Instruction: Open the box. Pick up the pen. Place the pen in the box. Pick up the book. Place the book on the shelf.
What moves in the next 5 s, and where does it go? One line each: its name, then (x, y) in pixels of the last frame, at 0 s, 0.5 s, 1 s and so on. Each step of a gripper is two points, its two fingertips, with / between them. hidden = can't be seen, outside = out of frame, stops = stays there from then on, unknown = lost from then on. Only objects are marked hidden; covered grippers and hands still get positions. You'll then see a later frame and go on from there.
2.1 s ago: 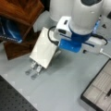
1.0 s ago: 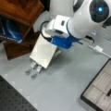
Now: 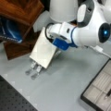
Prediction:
cream-colored book: (45, 47) (45, 47) (45, 47) (45, 47) (45, 47) (45, 47) (44, 48) (43, 48) (42, 48) (42, 46) (44, 40)
gripper: (52, 37)/(63, 44) (53, 35)/(63, 43) (54, 36)/(63, 43) (54, 37)/(64, 43) (55, 38)/(63, 44) (57, 41)/(59, 43) (57, 42)/(58, 43) (56, 42)/(56, 43) (53, 41)/(53, 41) (52, 39)/(53, 39) (57, 34)/(58, 34)

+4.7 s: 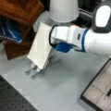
cream-colored book: (42, 45) (45, 37) (46, 26) (44, 14) (40, 6) (35, 2) (32, 2) (32, 2) (33, 3) (33, 5) (33, 5)
gripper: (54, 37)/(55, 38) (58, 30)/(59, 30) (59, 20)/(60, 21) (57, 7)/(58, 7) outside outside outside outside outside outside outside

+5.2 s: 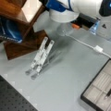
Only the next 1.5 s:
gripper: outside (54, 1)/(71, 9) (56, 23)/(74, 32) (56, 30)/(74, 38)

